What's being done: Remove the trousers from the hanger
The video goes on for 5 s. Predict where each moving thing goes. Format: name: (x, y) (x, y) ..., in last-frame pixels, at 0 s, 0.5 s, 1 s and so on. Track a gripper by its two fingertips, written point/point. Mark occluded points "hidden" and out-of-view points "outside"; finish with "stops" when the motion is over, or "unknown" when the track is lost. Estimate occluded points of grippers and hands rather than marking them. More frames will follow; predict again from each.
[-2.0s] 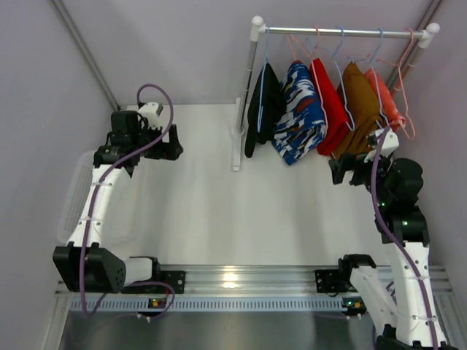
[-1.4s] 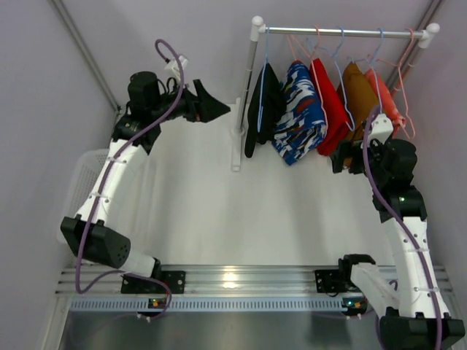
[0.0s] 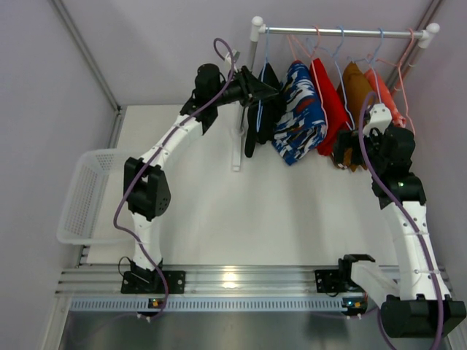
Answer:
black trousers: (265, 108) (267, 96) (269, 89) (273, 115) (277, 136) (271, 152) (267, 148) (264, 143) (280, 145) (287, 141) (285, 139)
light blue hanger: (263, 82) (269, 73) (274, 70) (267, 105) (258, 127) (251, 130) (248, 125) (248, 122) (267, 130) (272, 120) (265, 118)
robot's left gripper: (275, 95)/(277, 92) (278, 86)/(278, 86) (289, 87)/(289, 87) (278, 127)/(278, 127) (265, 136)/(266, 136) (260, 137)/(260, 137) (257, 133)/(257, 133) (256, 130)/(258, 130) (176, 106)/(204, 113) (206, 166)/(225, 183) (239, 150)/(258, 167)
robot's right gripper: (334, 145)/(363, 140) (335, 145)/(364, 140) (332, 145)/(361, 139) (324, 135)/(350, 131) (283, 118)/(293, 119) (251, 104)/(258, 111) (232, 96)/(237, 102) (229, 98)/(230, 99) (249, 111)/(250, 112) (255, 96)/(255, 96) (245, 93)/(246, 94)

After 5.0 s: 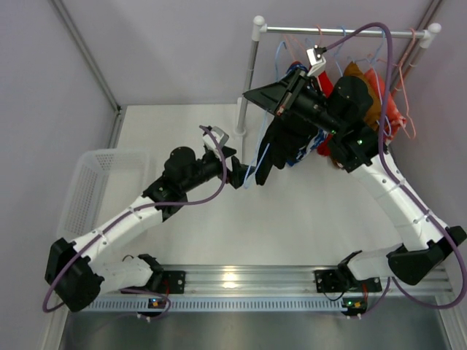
black trousers: (286, 139) (277, 139) (274, 140) (267, 151) (247, 130) (217, 112) (116, 122) (87, 167) (71, 133) (57, 110) (71, 133)
light blue hanger: (266, 118) (263, 118) (261, 122) (264, 134) (268, 135) (271, 136) (267, 150) (264, 155) stops
robot's left gripper: (237, 151)/(256, 168) (247, 138)/(263, 150) (247, 134)/(264, 147) (255, 137)/(256, 138) (230, 119)/(231, 120) (185, 73)/(187, 73) (91, 82)/(93, 82) (64, 133)/(66, 132) (46, 88)/(48, 88) (17, 47)/(19, 47) (26, 80)/(28, 79)
robot's right gripper: (245, 93)/(246, 94) (241, 94)/(241, 94) (236, 98)/(237, 99) (245, 113)/(245, 113) (278, 126)/(278, 126) (276, 132)/(276, 132) (273, 142)/(273, 142) (267, 148)/(267, 148) (264, 145)/(264, 145) stops

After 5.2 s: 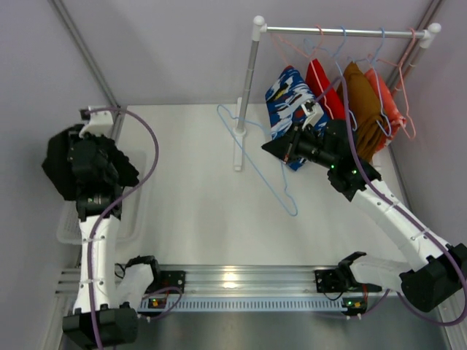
black trousers: (88, 162) (115, 191) (115, 188) stops
light blue hanger: (261, 152) (264, 151) (276, 147) (289, 142) (286, 133) (285, 129) (286, 127) (286, 126) (281, 119) (275, 91) (272, 77)
robot's left gripper: (70, 134)/(72, 134) (101, 175)/(103, 175) (110, 154)/(138, 153) (176, 113)/(199, 129) (251, 136)/(270, 153) (282, 147)/(300, 157) (289, 146)/(294, 148) (291, 148)/(292, 148) (283, 136)/(284, 137) (277, 102)/(278, 102) (272, 85)/(272, 85)
robot's right gripper: (263, 145)/(263, 145) (263, 146)/(263, 146) (272, 145)/(272, 145) (290, 133)/(290, 133) (286, 119)/(286, 119) (282, 114)/(282, 114) (282, 114)/(282, 114) (281, 112)/(286, 114) (271, 115)/(293, 123) (309, 104)/(331, 112) (321, 111)/(340, 118)

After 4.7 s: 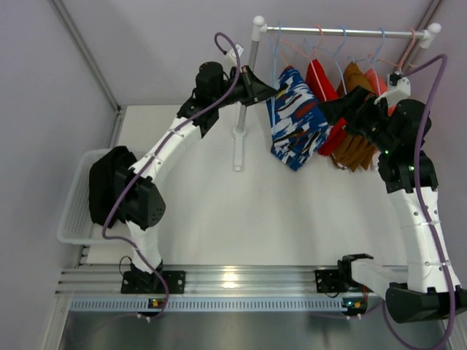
light blue hanger: (276, 77) (270, 77) (268, 76) (270, 74) (272, 73) (269, 72) (266, 71) (265, 71) (265, 72) (268, 74) (269, 75)
blue patterned trousers: (298, 119) (298, 119) (298, 119) (298, 119) (298, 119) (295, 120) (292, 123) (289, 124) (292, 119) (301, 120) (304, 136)
pink hanger: (306, 76) (306, 76) (306, 76) (306, 76) (306, 76) (306, 79) (306, 82) (304, 83) (306, 77) (311, 75) (318, 87)
robot's left gripper: (277, 92)/(277, 92) (270, 83)/(271, 83) (258, 91)/(270, 86) (239, 89)/(254, 91) (225, 88)/(242, 94) (223, 93)/(240, 98) (221, 95)/(238, 100) (220, 97)/(238, 102) (221, 98)/(238, 103) (220, 99)/(238, 104) (223, 123)/(244, 138)
robot's right gripper: (320, 104)/(341, 111) (321, 113)/(340, 121) (320, 109)/(340, 113) (320, 89)/(333, 91) (308, 88)/(320, 88) (297, 98)/(302, 98) (289, 100)/(290, 101) (286, 94)/(286, 94) (286, 87)/(286, 87) (291, 74)/(291, 74) (297, 95)/(297, 95)

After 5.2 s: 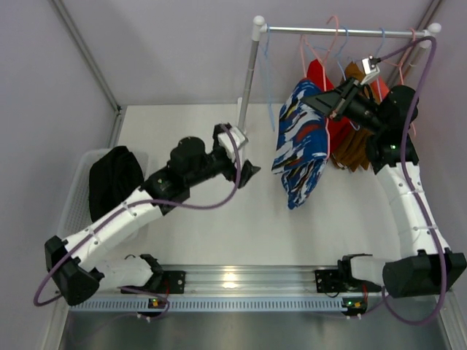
blue patterned trousers: (302, 142) (322, 157) (315, 155) (320, 152) (312, 155) (303, 139) (283, 110) (244, 85) (111, 73) (63, 168) (62, 218)
pink hanger: (320, 93) (335, 106) (334, 109) (335, 108) (333, 110) (328, 105) (329, 113) (332, 135) (330, 136) (321, 130) (315, 130)
robot's left gripper: (241, 144)/(260, 167) (293, 157)/(313, 187) (297, 145)/(320, 169) (310, 144)/(325, 160) (312, 150)/(313, 152) (299, 131)/(301, 133) (303, 87)/(306, 89) (234, 11)/(238, 12) (72, 16)/(76, 15) outside (17, 202)/(19, 199)
robot's right gripper: (302, 98)/(302, 98) (311, 107)/(311, 107) (313, 109)/(313, 109) (309, 110)/(309, 110) (312, 115)/(312, 115) (315, 123)/(315, 123) (316, 133)/(316, 133) (317, 146)/(317, 146) (316, 147)/(316, 147) (308, 143)/(308, 143) (306, 142)/(306, 142)

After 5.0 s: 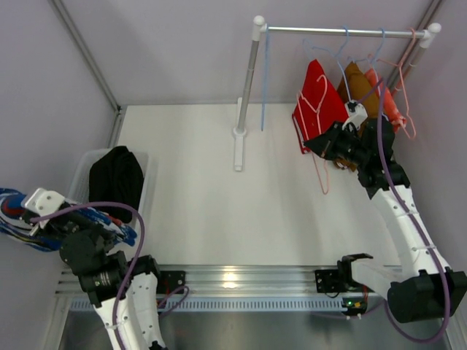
blue patterned trousers: (62, 221) (81, 207) (102, 191) (106, 189) (111, 188) stops
pink hanger: (314, 130) (312, 131) (313, 132) (317, 132) (321, 131) (313, 101) (294, 59) (282, 75) (275, 77) stops
robot's left gripper: (19, 203)/(22, 201) (58, 175)/(60, 174) (105, 149)/(108, 149) (125, 147)/(143, 151) (112, 126)/(139, 133) (118, 125)/(144, 132) (119, 125)/(144, 129) (121, 131)/(146, 134) (120, 127)/(145, 129) (187, 109)/(208, 122) (206, 116)/(225, 129)
robot's right gripper: (305, 142)/(305, 142) (302, 143)/(302, 143) (303, 144)/(303, 144) (306, 142)/(306, 142) (311, 145)/(311, 145) (303, 104)/(303, 104) (279, 72)/(279, 72) (267, 91)/(267, 91) (270, 94)/(279, 97) (306, 94)/(322, 96) (331, 81)/(357, 82)

